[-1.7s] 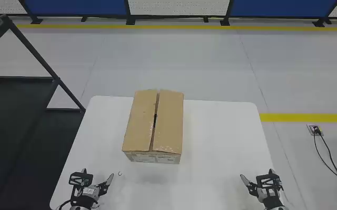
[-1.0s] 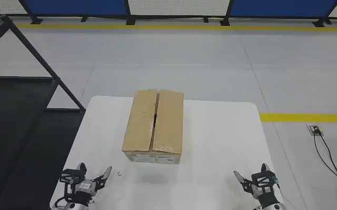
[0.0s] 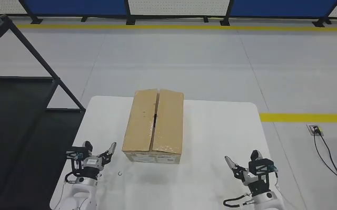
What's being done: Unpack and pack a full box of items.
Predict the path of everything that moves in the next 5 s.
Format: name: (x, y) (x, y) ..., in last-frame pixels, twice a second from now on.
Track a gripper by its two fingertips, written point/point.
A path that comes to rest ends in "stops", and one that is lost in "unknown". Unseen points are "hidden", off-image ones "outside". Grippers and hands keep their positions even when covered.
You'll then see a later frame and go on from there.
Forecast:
cardboard box: (155, 127) (157, 128) (161, 128) (164, 129) (168, 129) (171, 130) (172, 130) (173, 130) (173, 129) (175, 126) (177, 125)
clear tape strip: (155, 119) (156, 119) (158, 119) (162, 119) (166, 119) (169, 120) (171, 120) (172, 121) (172, 120) (174, 116) (177, 116)
robot's left gripper: (85, 142)/(117, 143) (100, 142)/(131, 146) (113, 143)/(142, 152) (118, 144)/(146, 155) (137, 143)/(164, 159) (152, 146)/(177, 168) (120, 139)/(148, 150) (77, 143)/(108, 140) (77, 143)/(107, 140) (78, 143)/(109, 140) (88, 133)/(118, 135)
robot's right gripper: (223, 157)/(256, 151) (222, 158)/(256, 151) (220, 161)/(254, 152) (219, 164)/(252, 152) (218, 166)/(251, 152) (216, 169)/(248, 152) (201, 174)/(232, 153) (181, 177)/(211, 157) (175, 166)/(207, 150) (188, 157)/(221, 146) (197, 156)/(231, 145)

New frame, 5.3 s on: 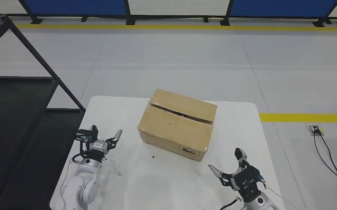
cardboard box: (178, 124) (178, 124) (178, 124) (183, 125) (184, 126) (183, 126) (182, 127) (181, 129) (180, 130) (180, 134) (181, 136)
clear tape strip: (179, 115) (179, 115) (179, 115) (182, 115) (183, 116) (183, 116) (178, 115) (173, 115) (168, 114) (159, 108) (156, 105)
robot's left gripper: (92, 126)/(123, 130) (106, 116)/(136, 125) (113, 115)/(141, 125) (120, 116)/(148, 128) (113, 123)/(142, 134) (104, 130)/(134, 139) (104, 131)/(134, 140) (104, 132)/(134, 140) (103, 131)/(134, 140) (102, 131)/(133, 139) (110, 128)/(140, 138)
robot's right gripper: (207, 167)/(238, 148) (210, 164)/(241, 147) (216, 147)/(240, 135) (217, 141)/(237, 132) (211, 127)/(225, 124) (212, 130)/(219, 125) (209, 133)/(213, 128) (207, 130)/(209, 128) (209, 136)/(209, 136) (210, 145)/(210, 145) (225, 158)/(226, 143)

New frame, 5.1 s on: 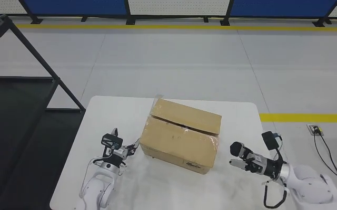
cardboard box: (181, 136) (186, 137) (190, 138) stops
clear tape strip: (156, 105) (156, 107) (157, 110) (157, 110) (157, 110) (154, 111) (145, 114) (136, 117) (130, 119) (128, 121) (126, 123)
robot's left gripper: (113, 128)/(142, 138) (122, 132)/(150, 146) (122, 135)/(151, 149) (99, 133)/(129, 142) (117, 117)/(144, 131) (135, 110)/(157, 128) (129, 107)/(154, 121) (119, 109)/(147, 120) (110, 120)/(138, 131) (117, 125)/(143, 140) (116, 116)/(142, 129)
robot's right gripper: (230, 163)/(232, 145) (235, 171)/(242, 152) (241, 167)/(247, 149) (248, 164)/(253, 146) (251, 163)/(256, 147) (260, 168)/(264, 152) (257, 167)/(261, 151) (255, 165)/(258, 149) (250, 162)/(254, 147) (247, 162)/(251, 146) (250, 165)/(254, 149)

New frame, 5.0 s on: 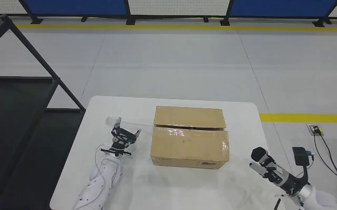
cardboard box: (190, 138) (190, 138) (190, 138) (190, 138) (190, 138) (190, 138) (190, 138) (190, 138) (191, 138) (190, 142) (190, 146)
clear tape strip: (126, 123) (124, 125) (129, 130) (126, 134) stops
robot's left gripper: (116, 116)/(142, 129) (94, 117)/(125, 125) (79, 124)/(113, 128) (88, 127)/(120, 135) (103, 125)/(133, 138) (83, 130)/(118, 138) (96, 127)/(125, 135) (99, 128)/(125, 138) (103, 127)/(128, 139) (121, 132)/(145, 152) (134, 139)/(156, 162)
robot's right gripper: (250, 165)/(254, 149) (248, 162)/(251, 146) (245, 159)/(249, 143) (243, 158)/(246, 142) (242, 161)/(245, 144) (246, 154)/(248, 140) (245, 144)/(244, 135) (230, 139)/(229, 133) (234, 152)/(225, 138) (236, 179)/(226, 155) (240, 185)/(230, 161)

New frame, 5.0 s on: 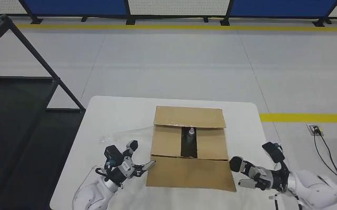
cardboard box: (190, 146) (190, 148) (188, 149) (184, 149) (181, 149) (180, 149) (180, 149) (180, 149) (180, 147) (180, 143) (181, 140)
robot's left gripper: (134, 139)/(156, 162) (135, 140)/(157, 162) (136, 138)/(157, 160) (132, 138)/(155, 160) (125, 138)/(148, 158) (124, 139)/(147, 160) (123, 140)/(147, 160) (123, 139)/(147, 160) (125, 140)/(148, 161) stops
robot's right gripper: (240, 185)/(230, 161) (241, 145)/(236, 141) (225, 137)/(225, 136) (217, 138)/(217, 136) (216, 145)/(216, 141) (234, 148)/(228, 135) (230, 140)/(223, 134) (219, 126)/(215, 134) (211, 111)/(207, 119) (203, 90)/(206, 98) (202, 84)/(209, 93)

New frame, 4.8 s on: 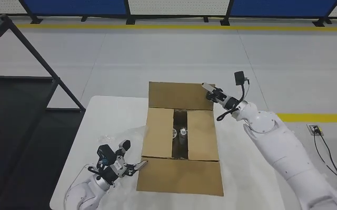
robot's left gripper: (127, 139)/(148, 162) (127, 139)/(148, 162) (128, 142)/(149, 166) (128, 143)/(149, 167) (128, 144)/(149, 167) (121, 141)/(144, 163) (95, 133)/(120, 145) (98, 133)/(123, 146) (95, 135)/(120, 147) stops
robot's right gripper: (203, 84)/(209, 92) (196, 87)/(204, 96) (194, 86)/(204, 97) (192, 89)/(205, 99) (194, 88)/(206, 100) (192, 91)/(199, 97) (182, 118)/(189, 119) (173, 126)/(181, 126) (165, 124)/(176, 128) (162, 120)/(172, 125) (154, 116)/(164, 118)

